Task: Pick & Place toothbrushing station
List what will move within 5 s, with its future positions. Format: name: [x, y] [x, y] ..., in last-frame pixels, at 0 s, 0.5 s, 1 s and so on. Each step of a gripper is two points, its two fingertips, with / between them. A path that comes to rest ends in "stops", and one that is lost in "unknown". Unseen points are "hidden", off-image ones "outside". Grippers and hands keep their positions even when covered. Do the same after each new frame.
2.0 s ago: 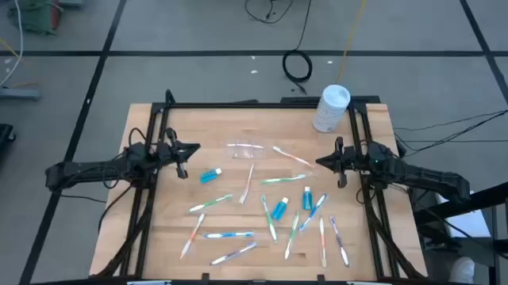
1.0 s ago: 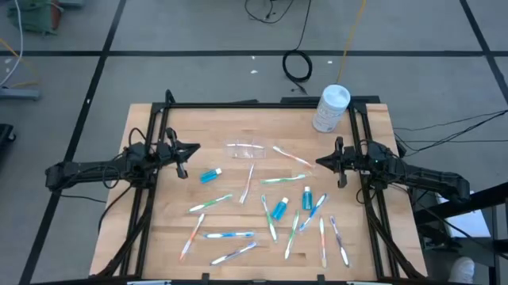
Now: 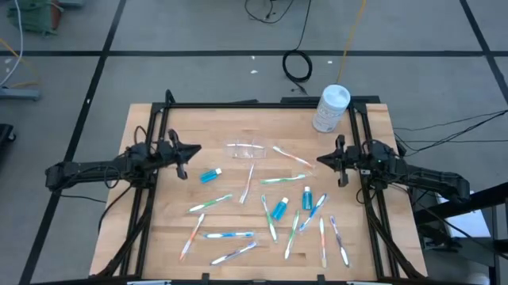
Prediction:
green and white toothbrush: [210, 203] [210, 203] [210, 203] [210, 203] [210, 203] [210, 203] [212, 202] [214, 201] [215, 200] [217, 199] [221, 185]
robot's left gripper: [202, 147]/[202, 148] [204, 155]/[204, 157] [213, 150]/[213, 152] [214, 166]/[214, 173] [217, 185]/[218, 192] [222, 194]/[222, 200] [223, 199]/[223, 205] [227, 197]/[227, 203] [226, 196]/[227, 202] [229, 194]/[229, 196] [235, 178]/[235, 178]
robot's right gripper: [316, 161]/[316, 161] [325, 145]/[325, 144] [329, 150]/[329, 145] [294, 146]/[295, 137] [286, 149]/[286, 141] stops

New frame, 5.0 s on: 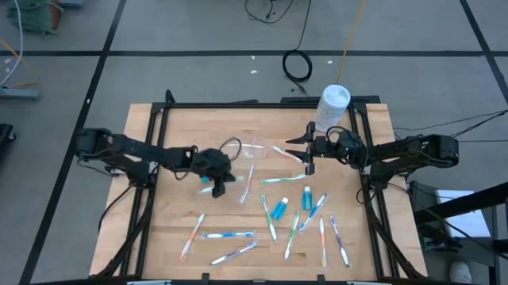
green and white toothbrush: [221, 185] [227, 165] [231, 146] [233, 132] [231, 139] [229, 139] [229, 139] [229, 139] [228, 139] stops
robot's left gripper: [235, 178]/[235, 178] [238, 120]/[238, 120] [246, 115]/[246, 116] [242, 121]/[242, 121] [237, 127]/[238, 128] [231, 131]/[234, 134] [229, 129]/[234, 135] [230, 126]/[234, 132] [233, 131]/[237, 136] [231, 129]/[232, 130] [230, 131]/[231, 132]

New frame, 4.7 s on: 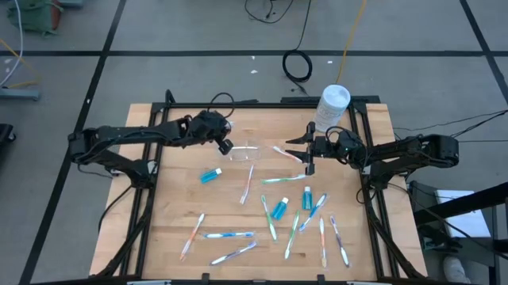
small blue mouthwash bottle: [210, 175] [210, 175] [210, 175] [210, 175] [210, 175] [210, 175] [210, 175] [210, 175] [211, 176] [219, 171] [239, 145]
robot's left gripper: [229, 129]/[229, 130] [224, 132]/[225, 132] [220, 135]/[224, 139] [215, 135]/[220, 142] [218, 152]/[220, 160] [221, 163]/[222, 171] [218, 163]/[221, 173] [217, 168]/[219, 177] [218, 173]/[219, 177] [234, 169]/[235, 174] [244, 135]/[246, 139]

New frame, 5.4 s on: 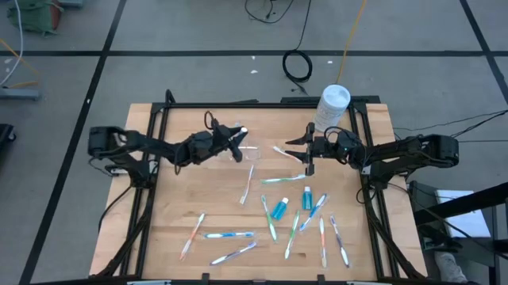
small blue mouthwash bottle: [237, 135] [239, 142] [240, 149] stops
robot's left gripper: [244, 129]/[247, 132] [246, 134]/[248, 137] [244, 133]/[249, 140] [244, 133]/[248, 139] [236, 131]/[240, 138] [226, 139]/[229, 147] [216, 136]/[218, 145] stops
robot's right gripper: [285, 150]/[285, 143] [285, 151]/[285, 143] [285, 151]/[285, 143] [285, 151]/[285, 143] [285, 150]/[285, 143] [285, 150]/[285, 143] [271, 156]/[272, 149] [278, 146]/[281, 141] [281, 151]/[284, 146] stops

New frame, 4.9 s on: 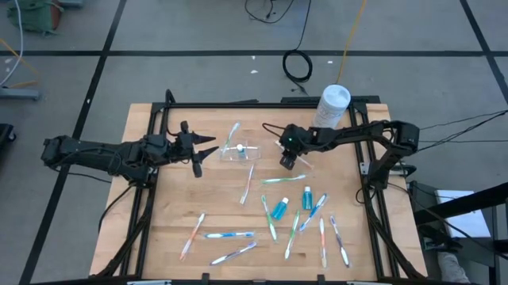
pale orange and white toothbrush: [294, 154] [294, 154] [294, 153] [296, 150] [286, 147] [268, 150] [255, 151] [252, 148] [252, 144] stops
robot's right gripper: [282, 153]/[285, 149] [279, 147]/[282, 143] [281, 148]/[284, 143] [282, 146]/[283, 145] [272, 146]/[273, 146] [255, 149]/[255, 148] [248, 143]/[248, 143] [242, 137]/[242, 137] [242, 135]/[242, 134] [243, 131]/[243, 130] [242, 136]/[242, 136]

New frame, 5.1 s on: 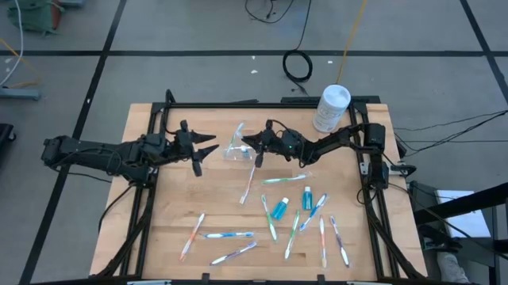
robot's left gripper: [216, 136]/[219, 144] [216, 137]/[219, 145] [216, 137]/[219, 145] [216, 137]/[219, 145] [220, 158]/[220, 166] [219, 181]/[216, 189] [198, 201]/[201, 207] [190, 217]/[195, 223] [190, 221]/[195, 226] [193, 219]/[197, 224] [196, 222]/[200, 227]
robot's right gripper: [242, 139]/[242, 138] [245, 135]/[247, 131] [247, 134]/[251, 128] [264, 138]/[268, 131] [276, 157]/[279, 150] [275, 157]/[278, 150] [275, 157]/[278, 150] [278, 161]/[281, 155] stops

